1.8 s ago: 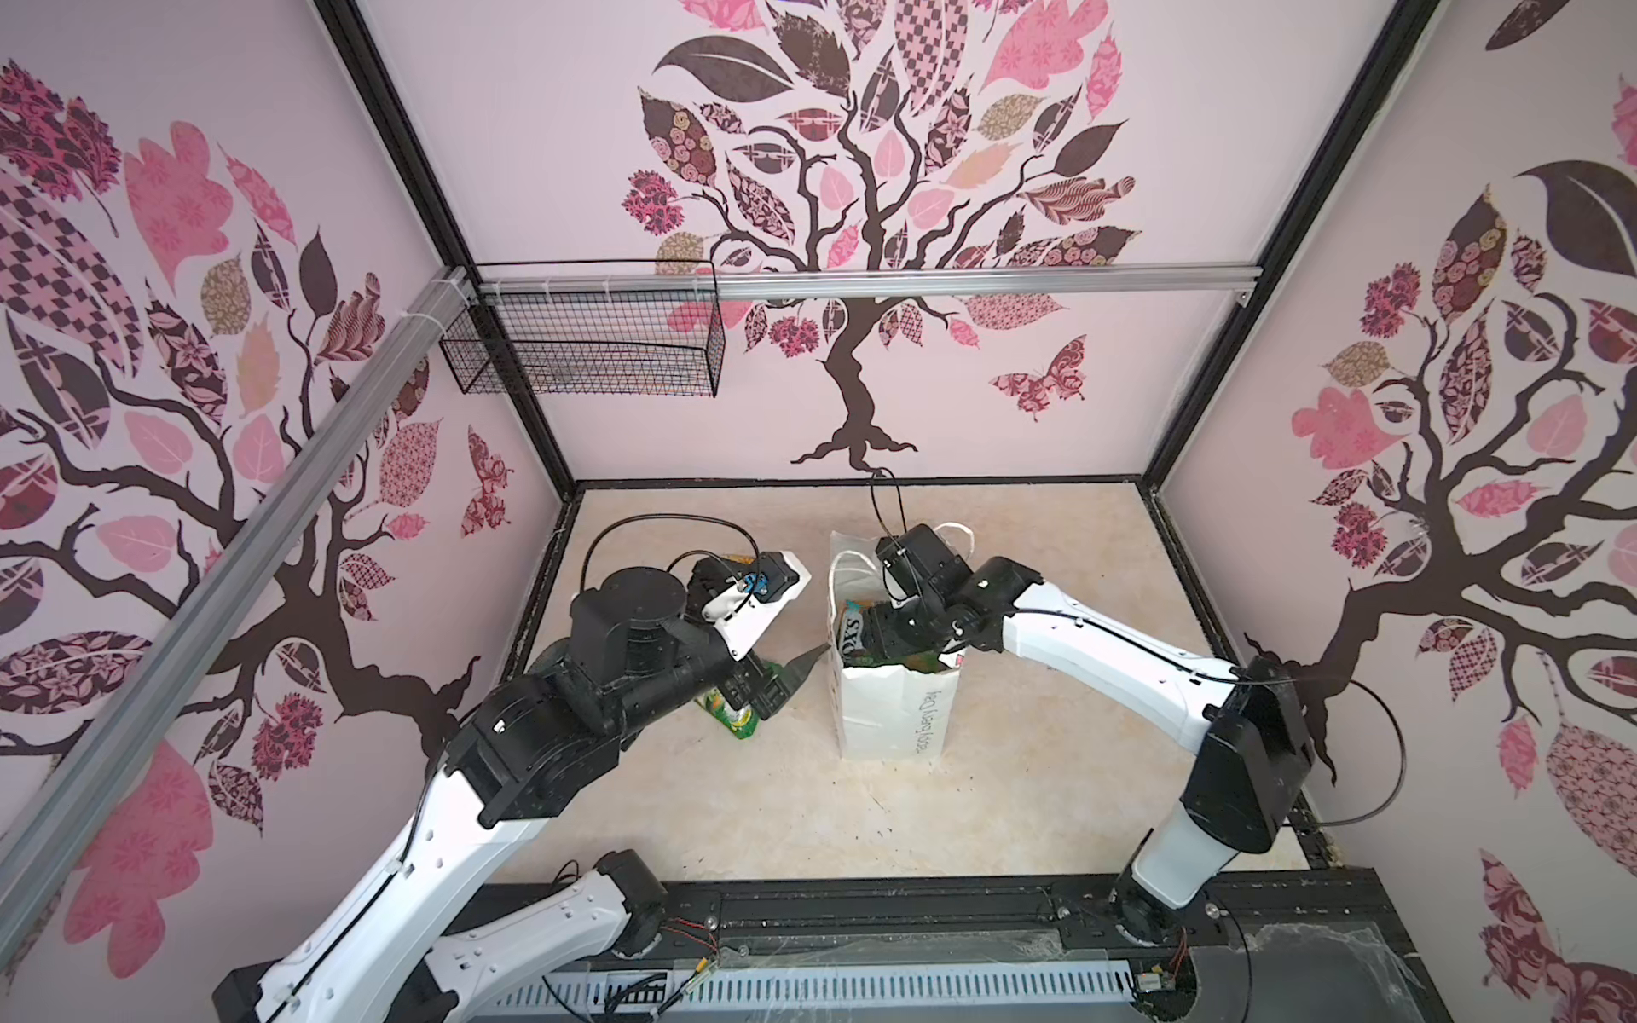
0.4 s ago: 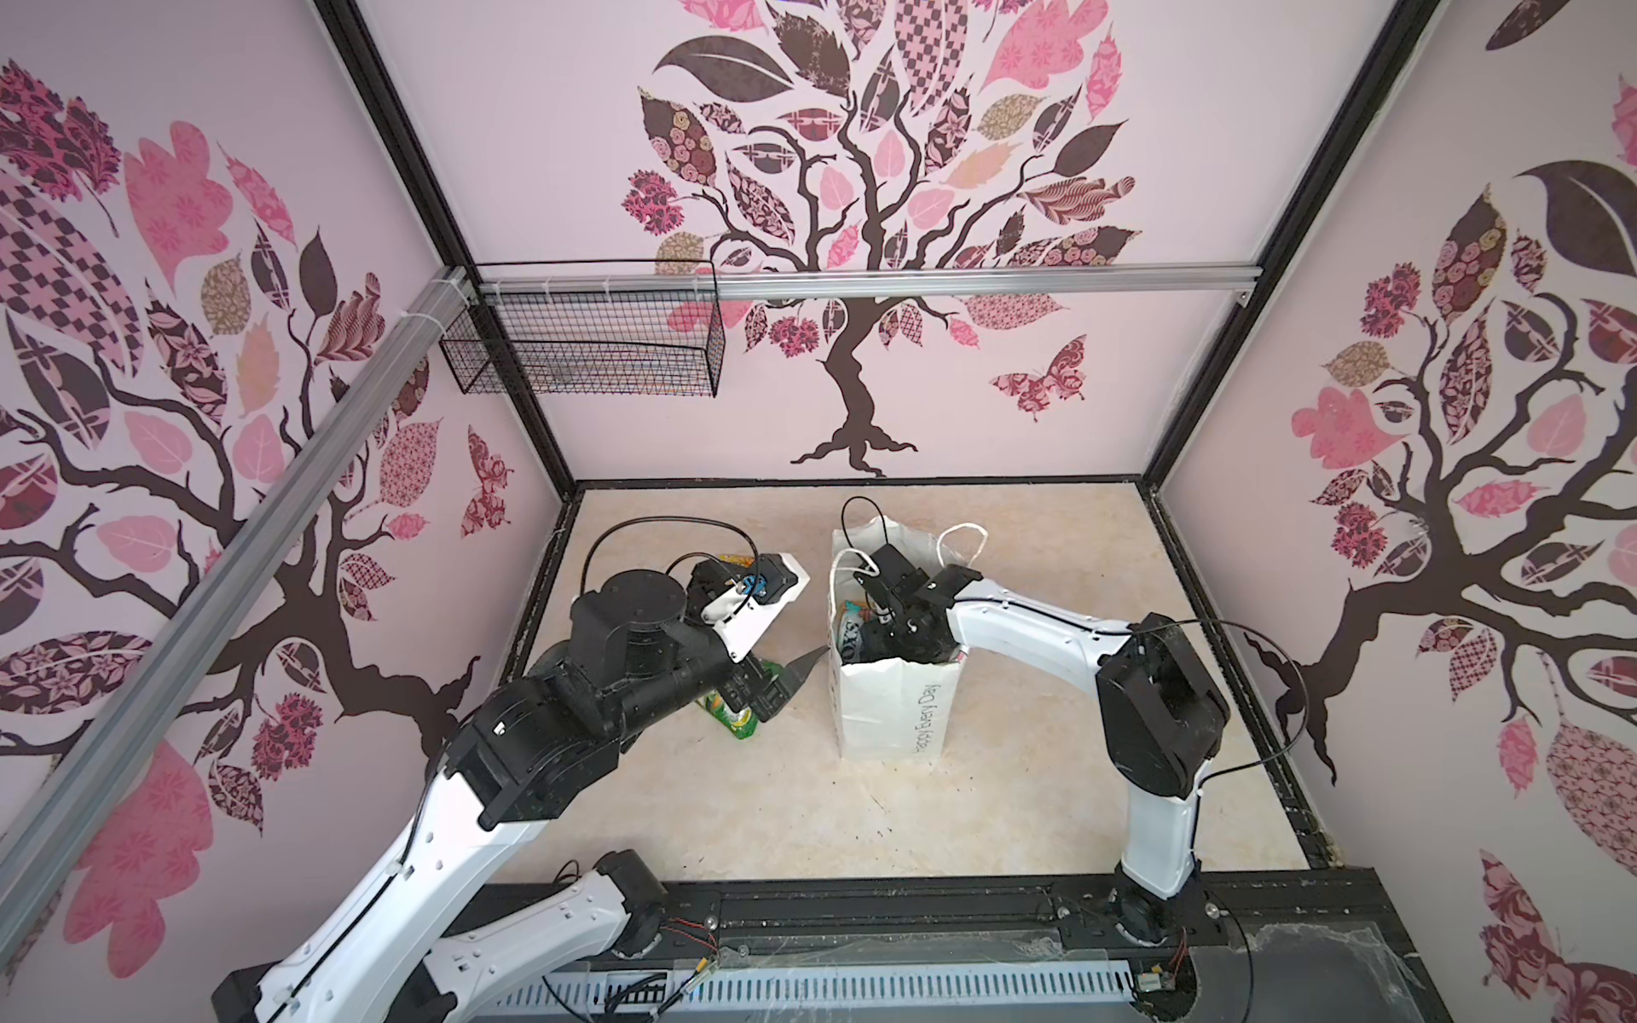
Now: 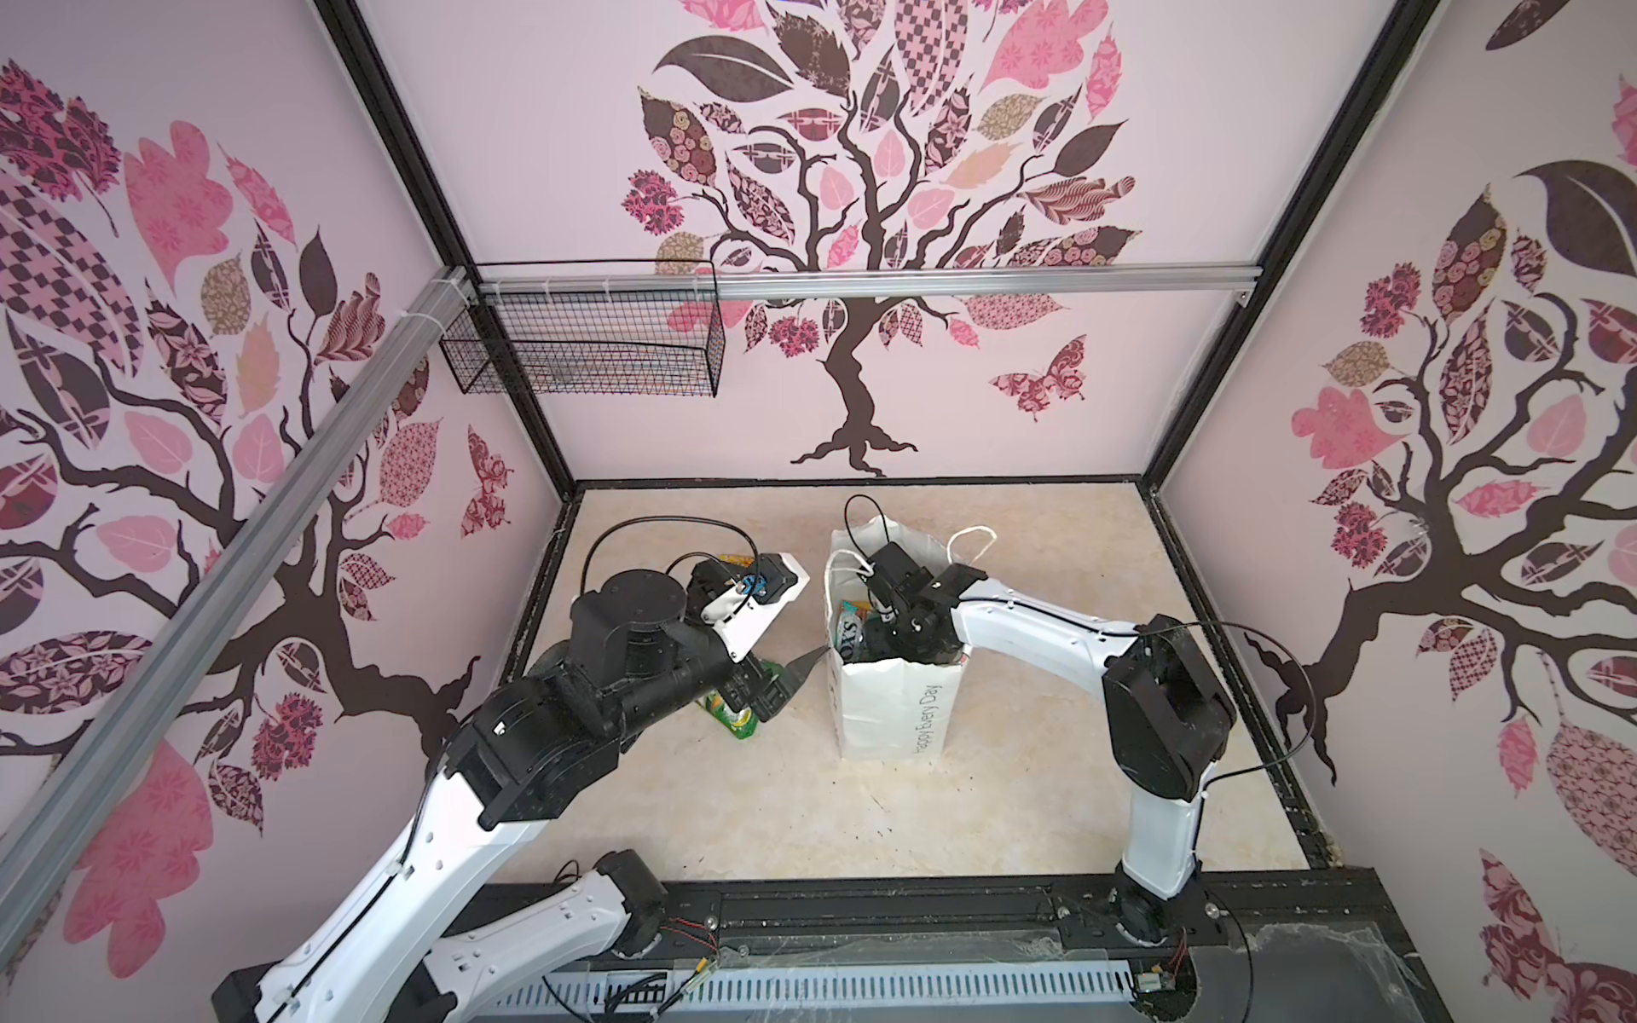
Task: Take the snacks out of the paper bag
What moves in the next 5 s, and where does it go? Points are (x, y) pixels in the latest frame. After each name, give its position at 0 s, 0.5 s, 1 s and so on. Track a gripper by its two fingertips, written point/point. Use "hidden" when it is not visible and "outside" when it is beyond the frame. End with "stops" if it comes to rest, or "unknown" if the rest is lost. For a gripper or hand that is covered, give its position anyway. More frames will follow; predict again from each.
bright green chip packet: hidden (895, 652) (900, 647) (903, 644) (905, 634) (899, 608) (893, 581) (886, 570) (883, 570) (879, 570) (867, 557)
robot's left gripper: (769, 575)/(826, 648) (769, 575)/(826, 648) (769, 574)/(827, 647) (769, 574)/(827, 647) (770, 571)/(829, 644) (772, 567)/(835, 632) (750, 535)/(826, 573) (784, 533)/(833, 529) (861, 565)/(886, 547) (873, 563)/(882, 557) (860, 560)/(870, 559)
robot's right gripper: (879, 655)/(892, 652) (881, 653)/(892, 651) (882, 627)/(889, 626) (887, 600)/(892, 600) (894, 574)/(899, 574) (902, 541)/(906, 540) (902, 491)/(907, 490) (884, 494)/(887, 493) (878, 493)/(882, 492) (877, 494)/(880, 493) (872, 499)/(899, 490)

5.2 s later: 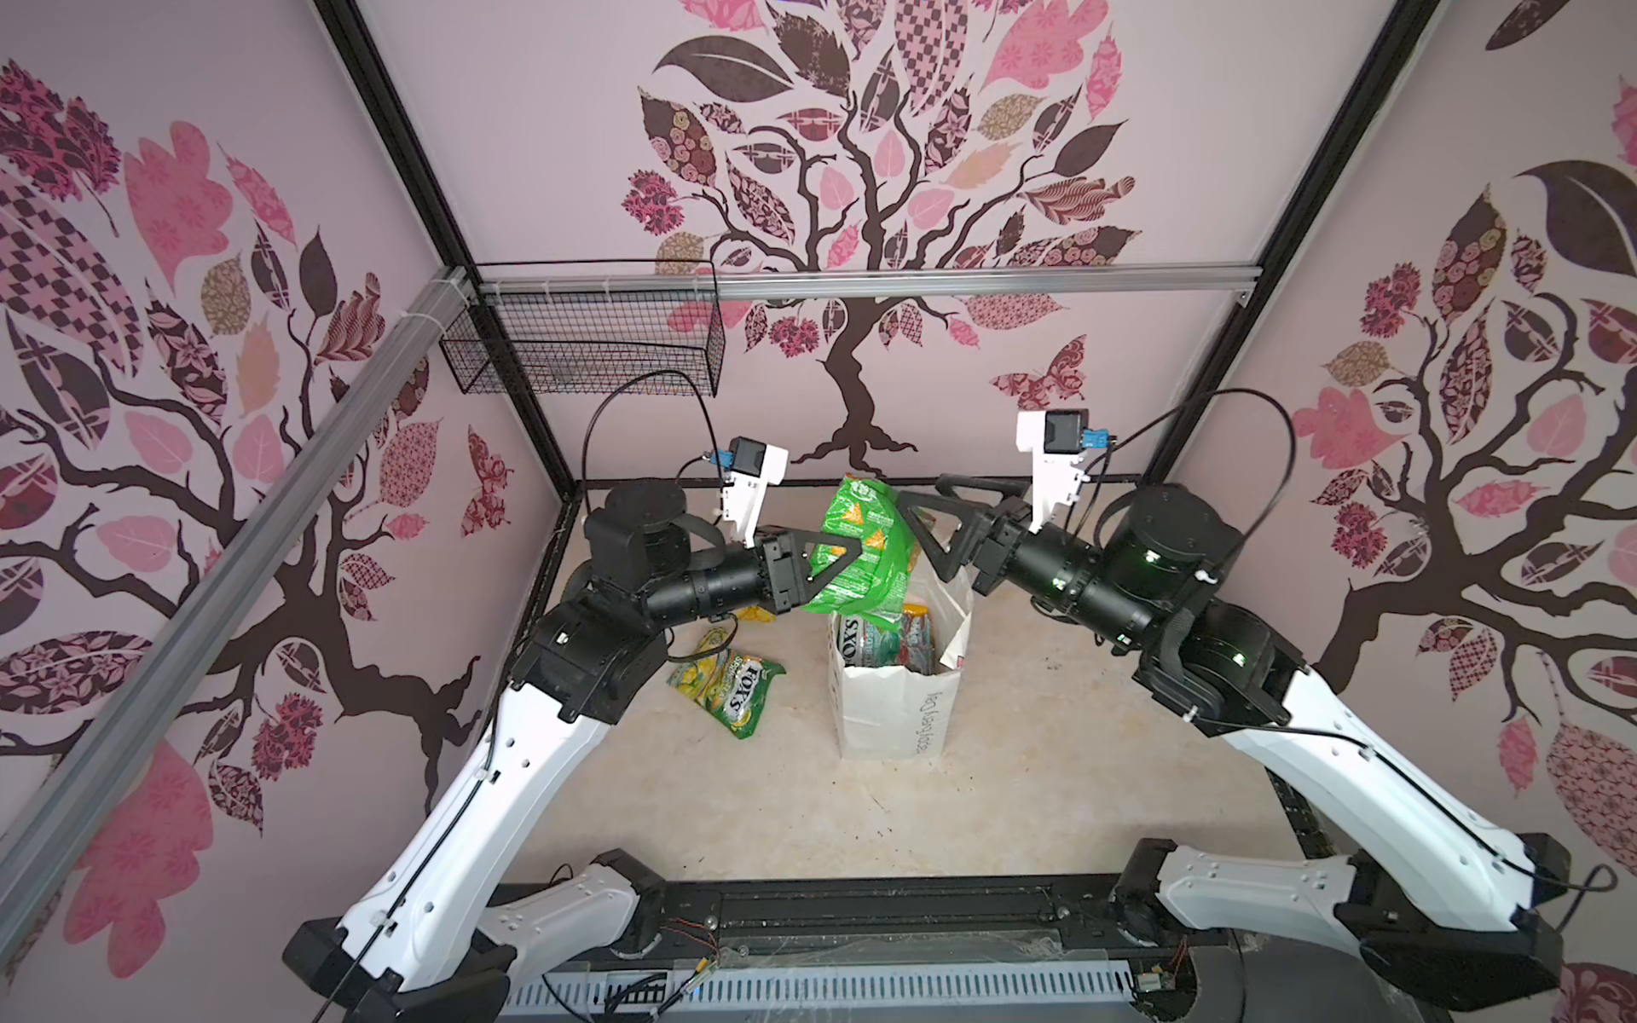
bright green chip packet: (862, 550) (795, 519) (721, 489) (765, 527) (795, 560) (804, 583) stops
robot's left gripper: (848, 546)/(859, 548) (758, 482)/(777, 485) (683, 473)/(696, 466) (749, 524)/(756, 515) (794, 569)/(801, 561) (795, 583)/(807, 570) (762, 578)/(790, 561) (746, 500)/(784, 492) (817, 561)/(861, 606) (839, 618)/(871, 704) (811, 620)/(846, 708)
robot's right gripper: (896, 499)/(935, 482) (961, 530)/(1012, 509) (970, 540)/(1025, 519) (972, 547)/(1028, 526) (966, 558)/(1022, 537) (966, 563)/(1022, 543) (963, 562)/(1019, 543) (931, 534)/(991, 516) (885, 506)/(949, 497) (850, 517)/(900, 513) (850, 578)/(890, 573)

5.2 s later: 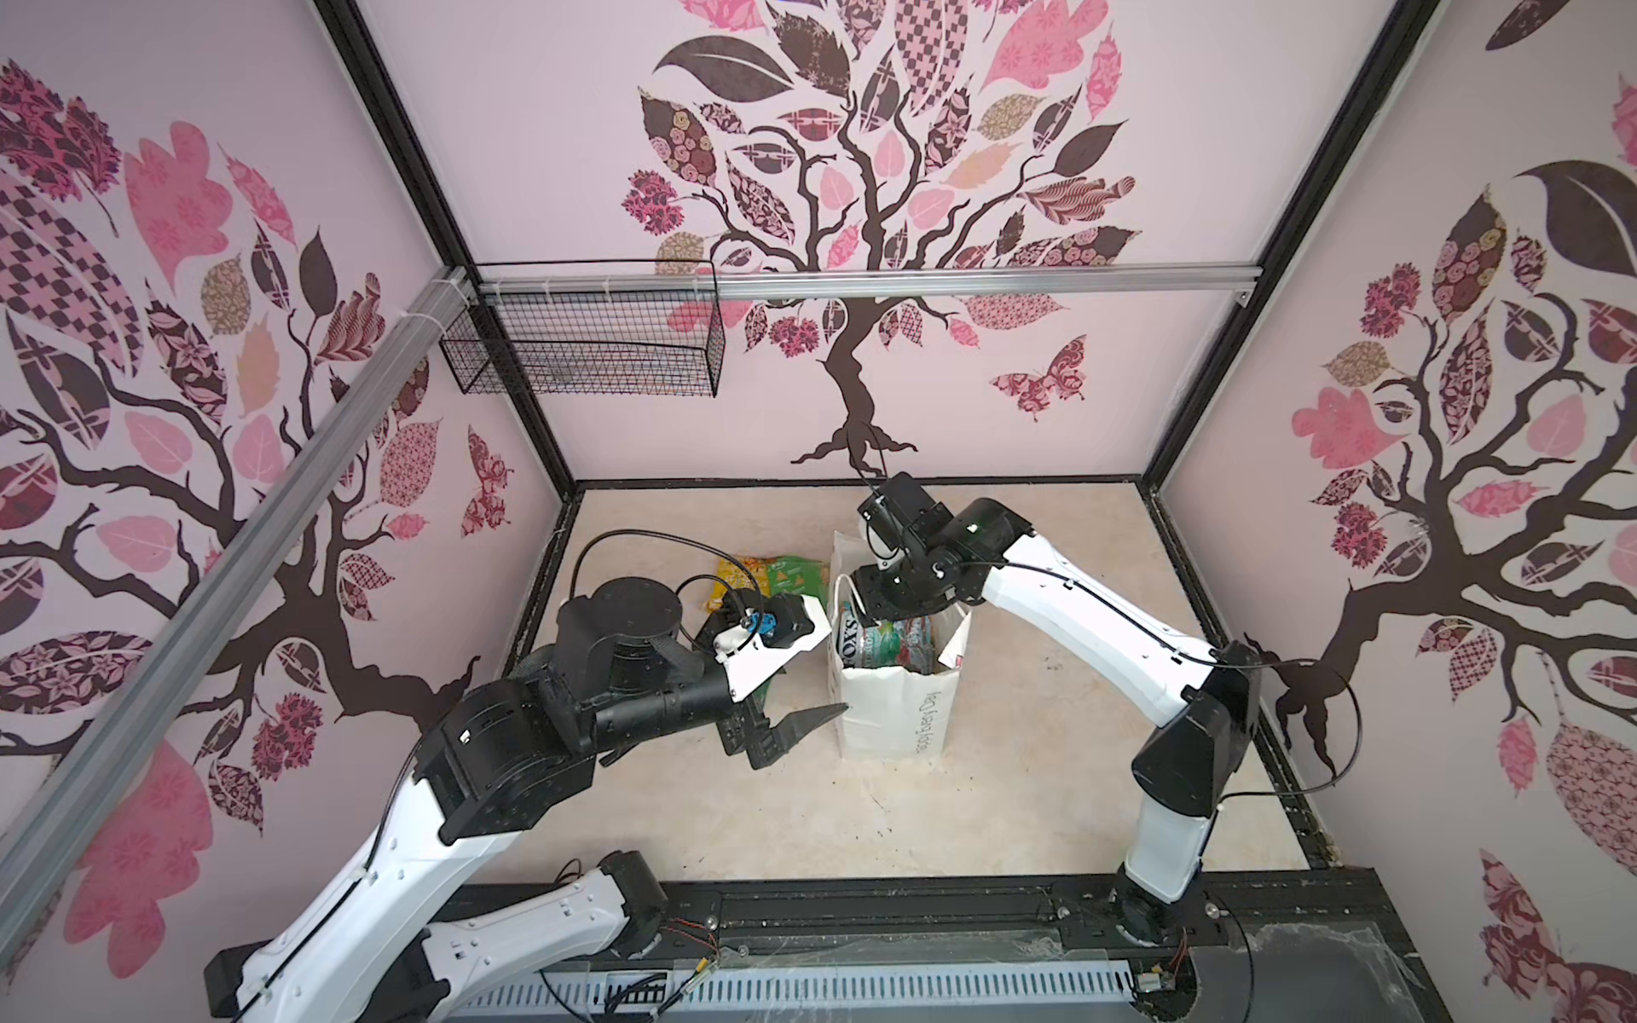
robot's right gripper: (853, 611)/(891, 604) (861, 630)/(898, 622) (849, 620)/(895, 612) (865, 572)/(914, 567) (877, 596)/(925, 590) (870, 633)/(913, 625) (869, 655)/(911, 644) (873, 677)/(919, 662) (871, 682)/(908, 669) (881, 678)/(899, 672) (883, 671)/(898, 667)

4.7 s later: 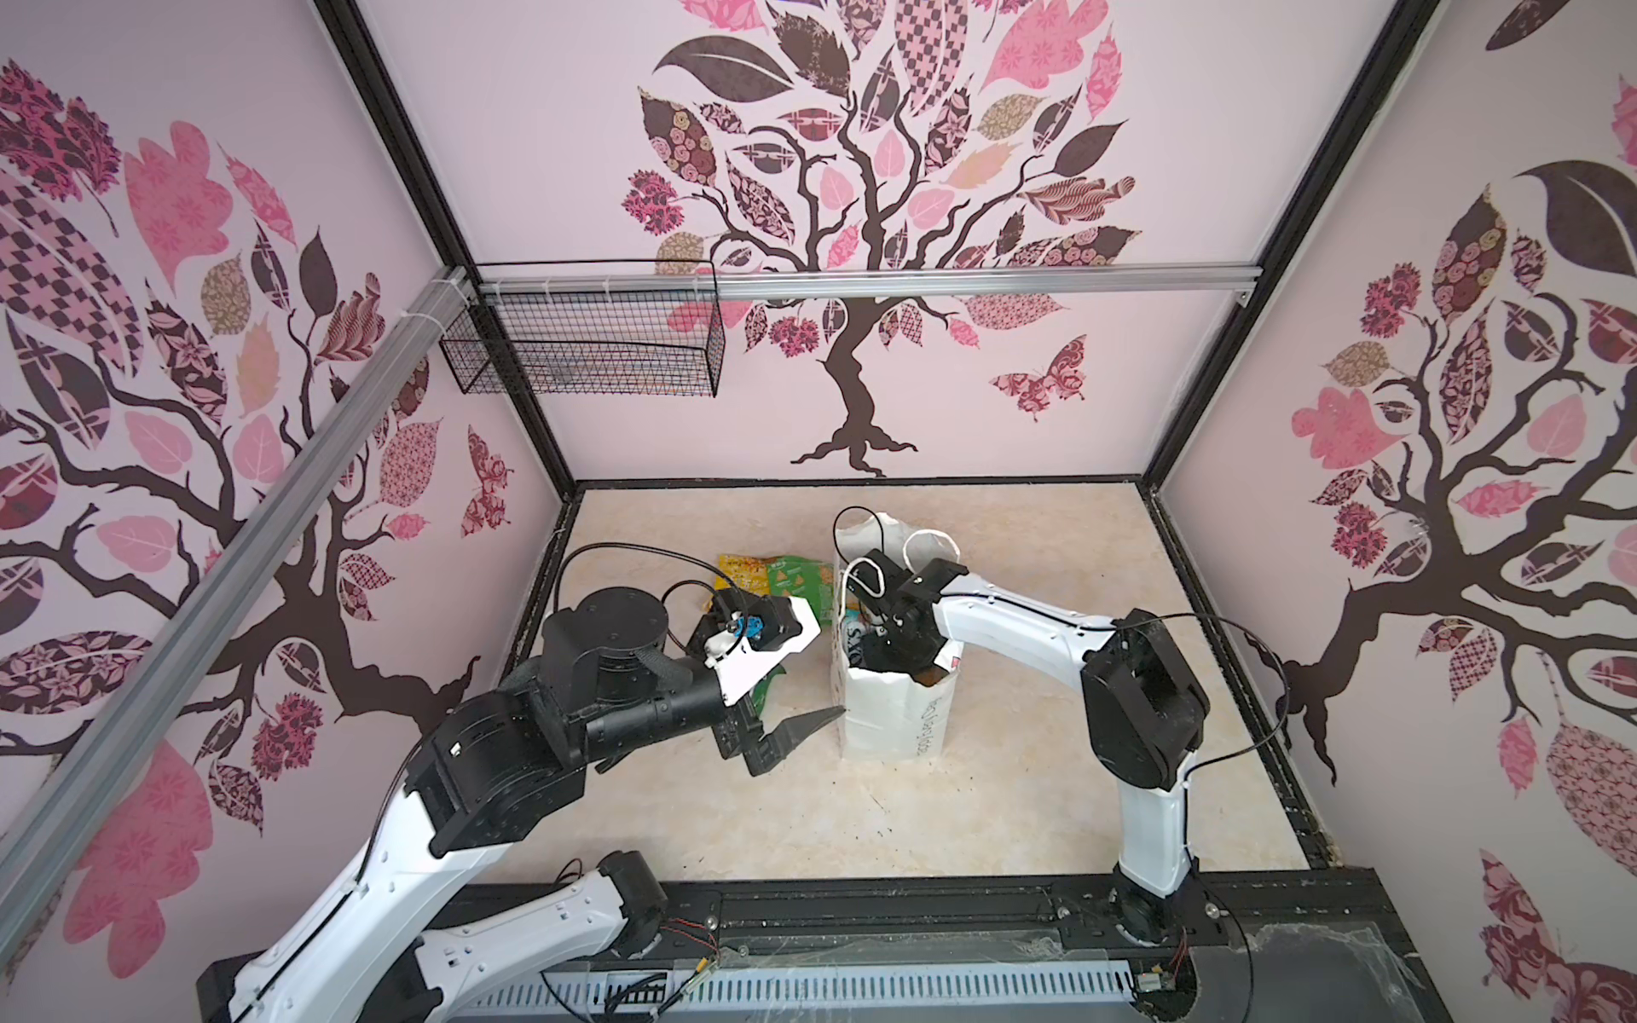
teal Fox's candy packet: (880, 642) (875, 632) (869, 609) (866, 582) (871, 559) (875, 526) (870, 499) (831, 531) (810, 549) stops
robot's left gripper: (800, 615)/(842, 708) (803, 612)/(844, 706) (803, 612)/(844, 706) (802, 612)/(843, 706) (796, 607)/(841, 700) (769, 583)/(829, 663) (746, 538)/(820, 564) (758, 498)/(806, 494) (817, 527)/(840, 520) (824, 531)/(833, 531) (802, 525)/(810, 529)
robot's right gripper: (881, 676)/(898, 671) (881, 663)/(896, 658) (876, 627)/(891, 623) (879, 605)/(896, 602) (890, 587)/(906, 585) (898, 559)/(914, 557) (881, 535)/(899, 534) (846, 567)/(862, 564) (834, 579)/(850, 575) (831, 581)/(846, 577) (822, 568)/(864, 551)

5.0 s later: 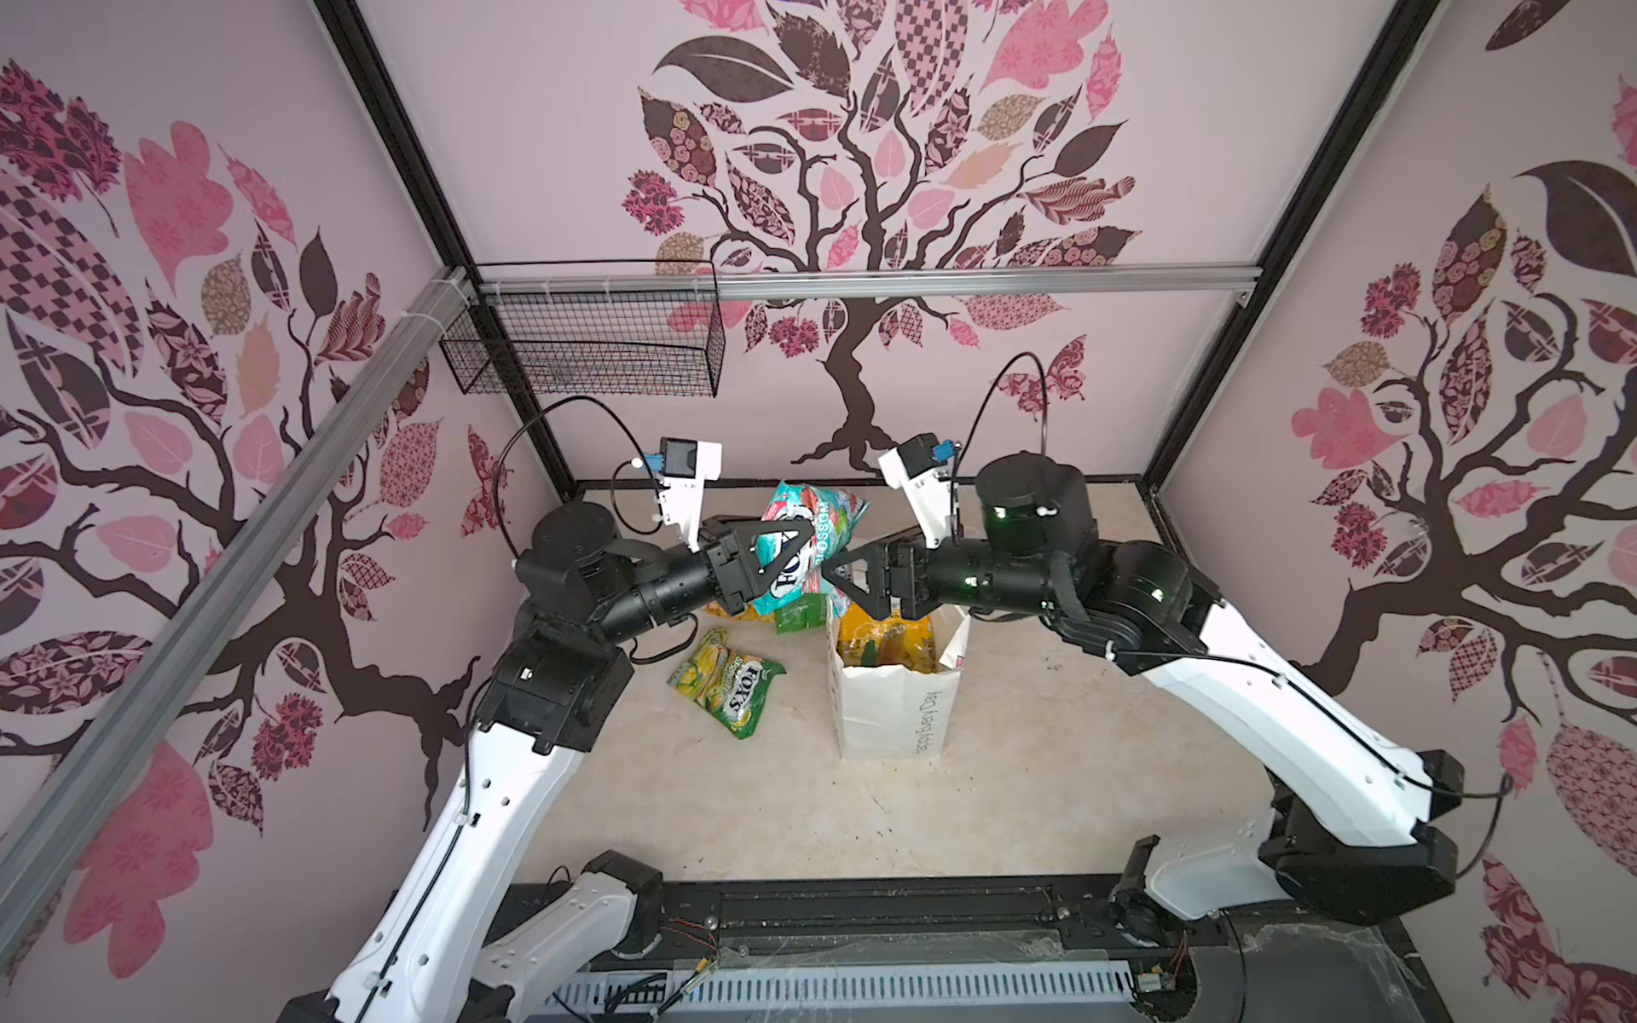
teal Fox's candy packet: (801, 545) (747, 545) (689, 566) (694, 599) (743, 627) (778, 647) (795, 665) stops
robot's left gripper: (801, 525)/(810, 529) (739, 527)/(752, 537) (661, 568)/(676, 571) (681, 583)/(695, 580) (739, 612)/(748, 607) (771, 630)/(778, 622) (791, 655)/(802, 642) (763, 642)/(789, 622) (726, 616)/(761, 601) (765, 559)/(808, 585) (816, 599)/(854, 665)
robot's right gripper: (823, 568)/(864, 551) (876, 577)/(921, 542) (882, 590)/(934, 560) (886, 585)/(940, 556) (884, 592)/(939, 563) (885, 595)/(940, 567) (886, 597)/(942, 570) (887, 597)/(943, 571) (884, 585)/(941, 562) (864, 539)/(920, 530) (845, 511)/(890, 506)

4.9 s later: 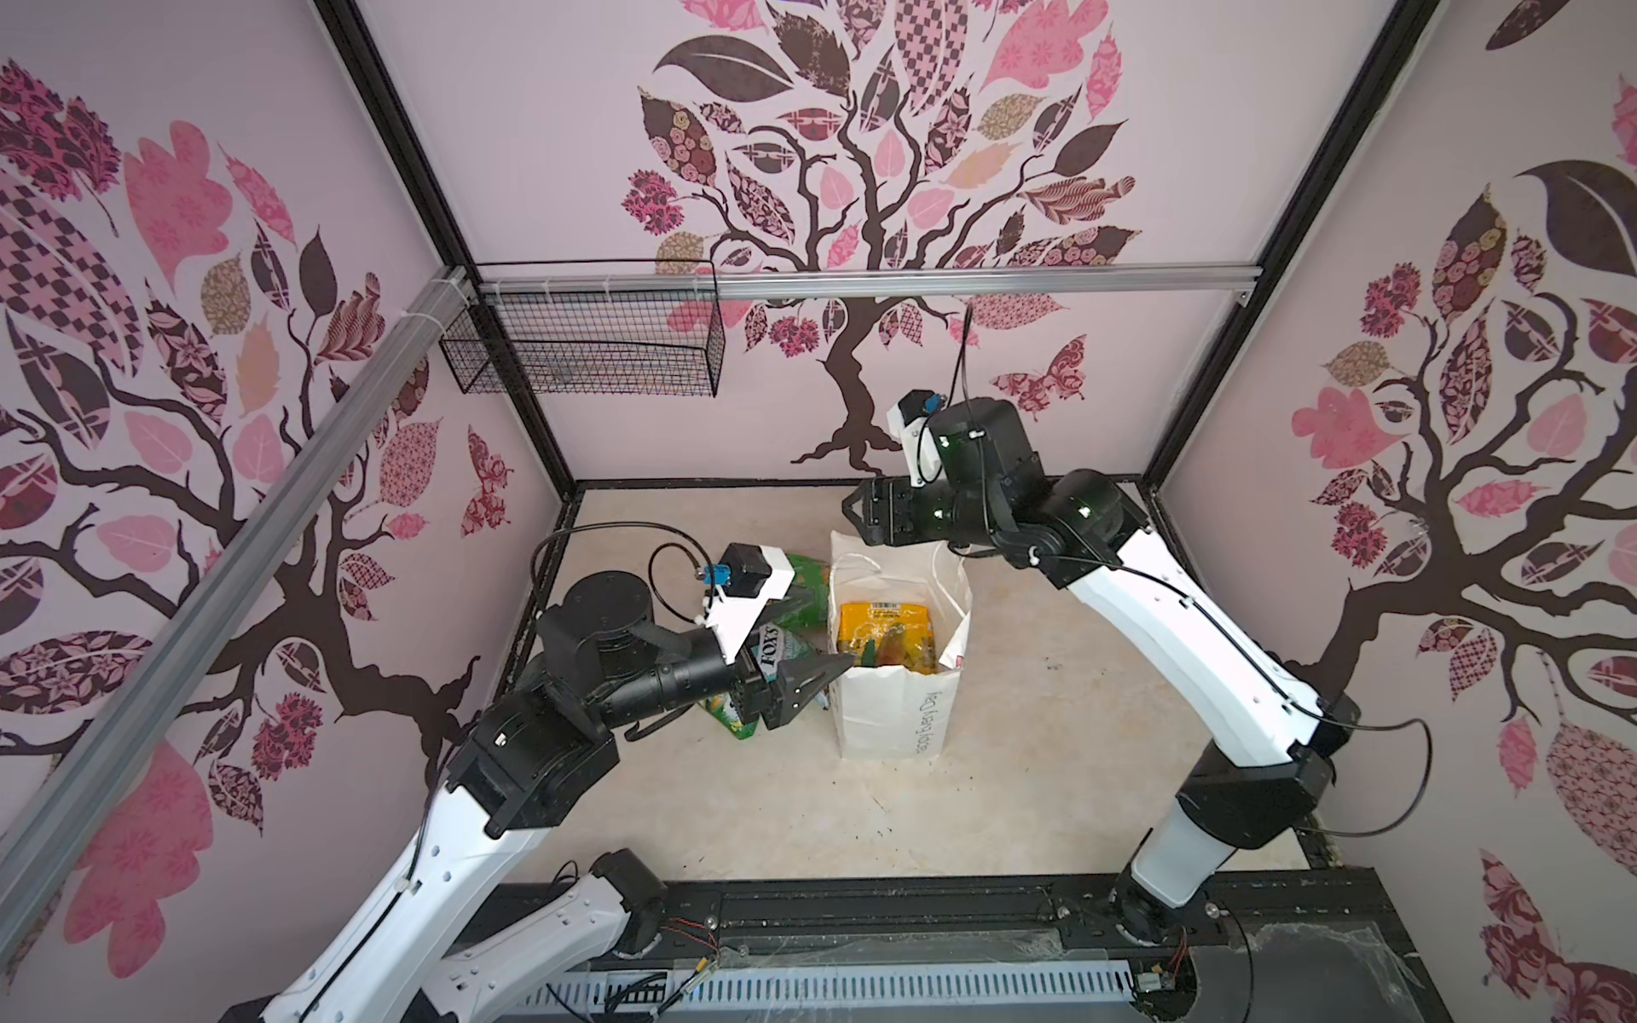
robot's left gripper: (816, 595)/(852, 659) (795, 591)/(845, 668) (790, 588)/(843, 662) stops
robot's right gripper: (845, 506)/(893, 501) (854, 549)/(884, 543) (861, 601)/(880, 596) (865, 635)/(885, 630) (855, 654)/(894, 641) (838, 657)/(889, 641) (837, 667)/(884, 653) (857, 658)/(870, 655) (865, 655)/(868, 654) (872, 648)/(874, 648) (877, 636)/(879, 635)

